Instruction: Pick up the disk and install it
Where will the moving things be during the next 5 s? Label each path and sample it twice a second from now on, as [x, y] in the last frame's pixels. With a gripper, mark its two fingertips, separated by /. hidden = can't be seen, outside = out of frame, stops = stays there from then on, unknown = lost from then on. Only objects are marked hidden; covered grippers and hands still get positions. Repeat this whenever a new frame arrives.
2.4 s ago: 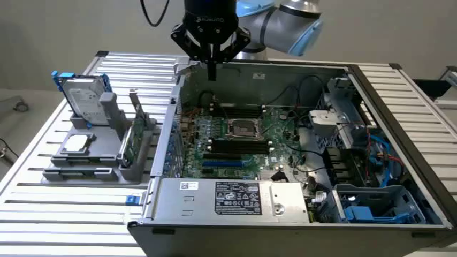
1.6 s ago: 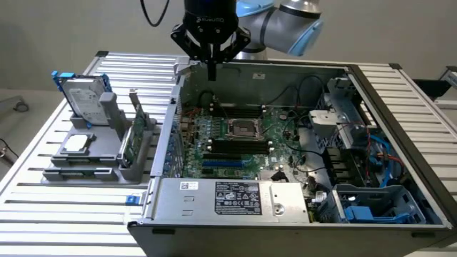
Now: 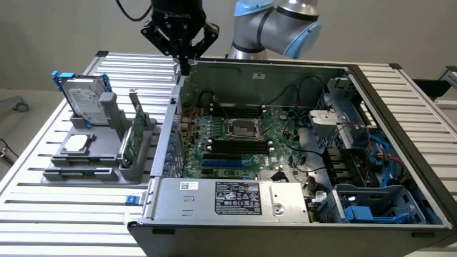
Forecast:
gripper: [188, 76]/[188, 76] [177, 75]/[177, 75] [166, 74]/[166, 74] [155, 73]/[155, 73] [144, 72]/[144, 72] [133, 71]/[133, 70] [123, 69]/[123, 69] [112, 68]/[112, 68] [102, 67]/[102, 67] [92, 66]/[92, 66] [82, 64]/[82, 64]

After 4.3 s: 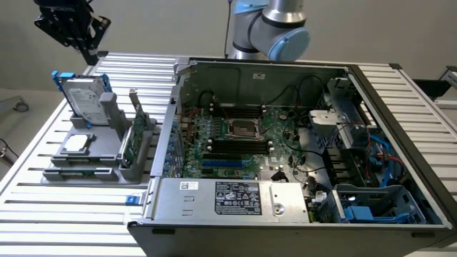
gripper: [96, 66]/[96, 66] [86, 65]/[86, 65] [77, 64]/[77, 64] [71, 62]/[71, 62] [73, 60]/[72, 60] [73, 60]/[72, 60] [73, 60]/[72, 60] [73, 60]/[73, 60] [69, 60]/[69, 60] [67, 61]/[66, 61] [65, 62]/[65, 62]

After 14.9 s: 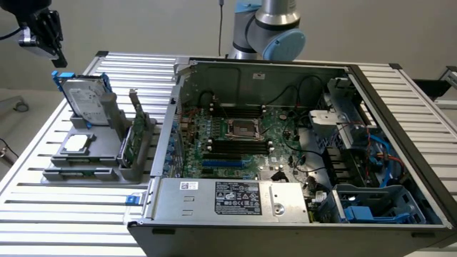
gripper: [64, 69]/[63, 69] [64, 67]/[63, 71] [65, 63]/[61, 74] [65, 60]/[60, 74] [68, 60]/[63, 75] [70, 62]/[65, 76] [70, 64]/[65, 78] [71, 65]/[64, 78] [71, 67]/[64, 81] [71, 70]/[64, 83] [72, 73]/[65, 86]

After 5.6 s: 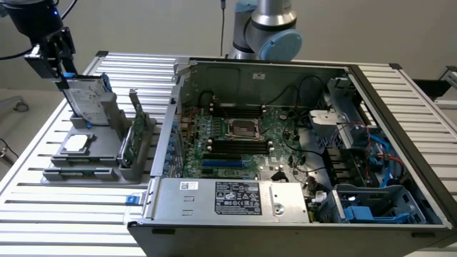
gripper: [74, 77]/[66, 90] [75, 81]/[68, 94] [77, 84]/[70, 97] [78, 87]/[71, 100] [79, 88]/[72, 101] [79, 88]/[72, 101] [79, 88]/[72, 100] [78, 89]/[73, 100] stops

